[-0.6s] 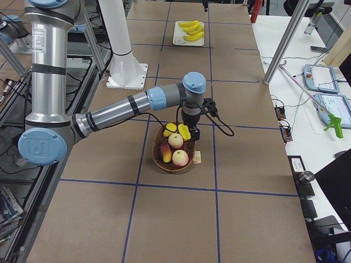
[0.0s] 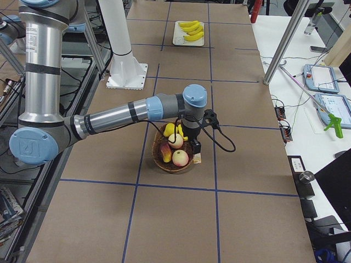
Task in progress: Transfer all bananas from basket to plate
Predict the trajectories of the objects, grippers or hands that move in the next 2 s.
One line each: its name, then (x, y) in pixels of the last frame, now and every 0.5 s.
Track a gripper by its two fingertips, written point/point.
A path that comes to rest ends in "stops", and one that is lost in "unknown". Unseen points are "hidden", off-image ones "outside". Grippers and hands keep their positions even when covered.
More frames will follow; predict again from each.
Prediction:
robot's left gripper: outside/(197, 0) outside outside stops
robot's right gripper: (186, 136)/(193, 152) (181, 151)/(188, 168) (176, 159)/(180, 178) (176, 161)/(179, 180) (175, 162)/(178, 181)

